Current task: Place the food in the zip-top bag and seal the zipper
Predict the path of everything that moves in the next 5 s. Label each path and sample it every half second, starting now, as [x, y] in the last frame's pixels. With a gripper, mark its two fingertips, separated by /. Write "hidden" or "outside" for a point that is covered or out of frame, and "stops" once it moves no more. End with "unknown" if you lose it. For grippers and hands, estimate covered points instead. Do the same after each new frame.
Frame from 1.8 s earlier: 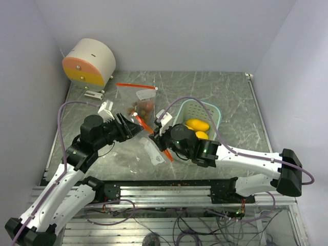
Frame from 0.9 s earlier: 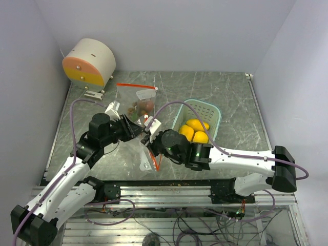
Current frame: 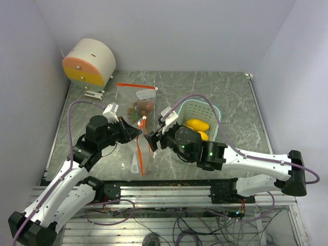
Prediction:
clear zip-top bag with orange zipper: [138, 149] [137, 148] [141, 145] [142, 138] [141, 133] [141, 131] [140, 130] [139, 132] [138, 136] [130, 136] [130, 142]
zip-top bag of brown and red food: [137, 103] [137, 103] [137, 103] [136, 102] [133, 101] stops
robot's left gripper: [141, 131]/[141, 131] [139, 131]/[139, 131] [137, 127]/[137, 127] [122, 134]/[122, 134] [128, 137]/[133, 136] [130, 135]/[139, 134] [136, 133]/[136, 133] [123, 133]/[123, 133] [126, 142]/[126, 142] [124, 136]/[124, 136] [129, 139]/[129, 139]
robot's right gripper: [144, 134]/[158, 123] [142, 139]/[155, 130] [149, 136]/[151, 135] [163, 123]/[165, 123] [153, 128]/[154, 127] [151, 129]/[152, 128] [150, 128]/[151, 128] [155, 126]/[156, 126] [153, 130]/[168, 122] [175, 118]/[192, 117] [179, 133]/[194, 132]

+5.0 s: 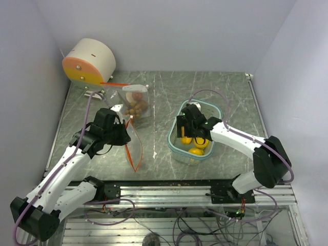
clear zip-top bag with orange zipper: [131, 142] [134, 141] [135, 141] [137, 140] [139, 140] [141, 140] [142, 141] stops
yellow bell pepper: [187, 135] [184, 133] [185, 121] [164, 127] [148, 139] [141, 136] [144, 144] [146, 151] stops
round yellow fruit: [201, 140] [198, 140] [198, 139] [198, 140] [199, 139] [199, 139] [198, 139] [198, 139] [196, 141] stops
robot's left gripper: [130, 139]/[130, 139] [132, 137]/[132, 137] [132, 136]/[132, 136] [135, 136]/[135, 136] [134, 135]/[134, 135] [137, 138]/[137, 138] stops
robot's right gripper: [179, 133]/[194, 133] [181, 130]/[189, 130] [184, 120]/[194, 119] [143, 151]/[146, 142] [143, 148]/[148, 141] [138, 137]/[146, 131] [141, 140]/[158, 128] [178, 115]/[197, 115] [183, 131]/[201, 131] [188, 136]/[196, 136] [191, 125]/[194, 126]

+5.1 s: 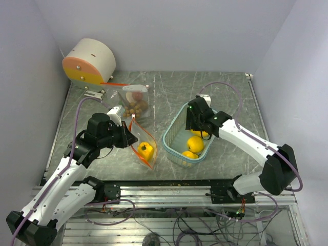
clear zip-top bag with orange zipper: [142, 143] [142, 143] [142, 143] [142, 143] [142, 143] [143, 142] [138, 142] [133, 138] [137, 135] [138, 138] [140, 139]
yellow bell pepper: [146, 151] [146, 151] [146, 151] [146, 151] [146, 151] [146, 151] [137, 154] [127, 146] [132, 143] [134, 150] [136, 149]
oblong yellow mango: [200, 131] [198, 130] hidden hidden [151, 135] [145, 139] [143, 129] [143, 136] [141, 132] [142, 138] [143, 140]
robot's left gripper: [137, 139]/[137, 139] [137, 139]/[137, 139] [137, 139]/[137, 139] [137, 139]/[137, 139] [139, 138]/[139, 138] [139, 138]/[139, 138] [138, 137]/[138, 137] [140, 129]/[140, 129] [141, 130]/[141, 130] [138, 137]/[138, 137] [141, 151]/[141, 151]
robot's right gripper: [188, 125]/[200, 126] [189, 128]/[207, 125] [193, 135]/[200, 133] [190, 120]/[199, 118] [154, 143]/[158, 135] [144, 148]/[150, 142] [143, 137]/[151, 133] [141, 148]/[149, 141] [136, 140]/[151, 130] [157, 129]/[176, 121] [178, 137]/[197, 134]

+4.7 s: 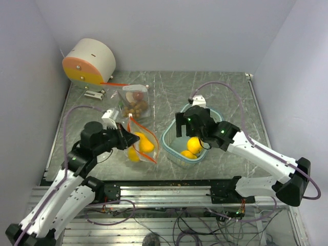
yellow bell pepper: [134, 153] [138, 146] [139, 146] [135, 153] [136, 154] [134, 157] [133, 159] [137, 158] [138, 157] [137, 158] [134, 160]
round yellow fruit: [195, 145] [195, 145] [194, 146] [189, 141] [173, 126] [162, 133] [150, 139] [150, 138] [151, 135] [151, 136] [151, 138]
robot's right gripper: [177, 128]/[196, 125] [183, 136]/[201, 134] [185, 144]/[202, 142] [186, 136]/[199, 135] [166, 125]/[174, 120] [142, 141]/[149, 134] [138, 137]/[149, 131] [140, 135]/[156, 124] [155, 120]/[168, 114] [146, 123]/[155, 116] [143, 129]/[148, 123]

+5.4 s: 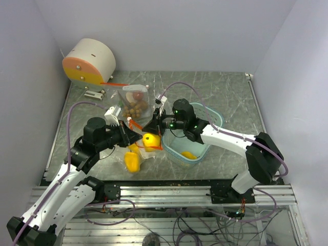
clear zip-top bag with orange zipper: [140, 146] [140, 145] [139, 145] [138, 145] [139, 140] [138, 130] [136, 125] [134, 124] [131, 128] [128, 139] [127, 146]
yellow bell pepper: [132, 161] [133, 160] [131, 159] [129, 161] [136, 153] [146, 138] [146, 129] [136, 128] [127, 133] [118, 147] [115, 157]
oblong yellow mango: [137, 146] [139, 145] [138, 145] [137, 146] [140, 139] [144, 127] [143, 119] [135, 115] [127, 121] [119, 138] [117, 152]
round yellow fruit: [151, 141] [151, 140] [151, 139] [151, 140] [148, 139] [142, 135] [138, 133] [137, 132] [133, 137] [126, 148] [123, 153]
robot's left gripper: [142, 136]/[142, 136] [142, 136]/[142, 136] [142, 136]/[142, 136] [142, 135]/[142, 135] [137, 135]/[137, 135] [119, 128]/[119, 128] [124, 131]/[124, 131] [126, 127]/[126, 127] [128, 139]/[128, 139] [125, 130]/[125, 130] [128, 138]/[128, 138]
robot's right gripper: [142, 130]/[143, 129] [142, 129]/[146, 125] [144, 125]/[151, 118] [143, 128]/[145, 126] [149, 114]/[150, 114] [150, 116]/[150, 115] [144, 114]/[145, 113] [146, 114]/[147, 114] [147, 119]/[147, 119] [153, 115]/[164, 108] [171, 133]/[188, 128]

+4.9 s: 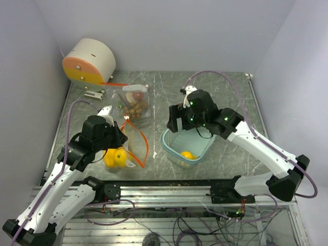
clear zip-top bag with orange zipper: [125, 148] [136, 140] [138, 139] [137, 139] [138, 139] [140, 139] [141, 139] [141, 139] [142, 139] [142, 139] [142, 137]
yellow bell pepper: [110, 158] [136, 154] [141, 153] [141, 154] [141, 153] [142, 153] [137, 153] [136, 154] [136, 154] [138, 154] [143, 151]
oblong yellow mango: [113, 153] [138, 150] [144, 149] [143, 150] [144, 149] [145, 149] [145, 149] [145, 149] [145, 149] [144, 148] [138, 143]
round yellow fruit: [120, 157] [136, 138] [138, 134] [137, 135] [138, 134] [139, 135] [139, 139] [139, 143] [139, 144] [138, 144] [133, 142]
yellow pear-shaped fruit: [189, 156] [189, 156] [191, 158] [187, 144] [166, 129] [136, 130] [142, 135] [140, 134] [139, 135] [139, 135] [133, 133]
robot's left gripper: [127, 138]/[127, 138] [129, 133]/[129, 133] [130, 135]/[130, 135] [129, 135]/[129, 135] [130, 137]/[130, 137] [132, 136]/[132, 136] [133, 132]/[133, 132] [133, 132]/[133, 132] [134, 132]/[134, 132] [133, 131]/[134, 131] [109, 123]/[125, 131]
robot's right gripper: [168, 125]/[184, 120] [178, 150]/[195, 145] [180, 161]/[195, 156] [181, 145]/[189, 143] [166, 123]/[172, 120] [134, 126]/[136, 122] [136, 127]/[147, 121] [132, 115]/[147, 108] [124, 117]/[138, 112] [133, 116]/[134, 116] [131, 111]/[132, 110]

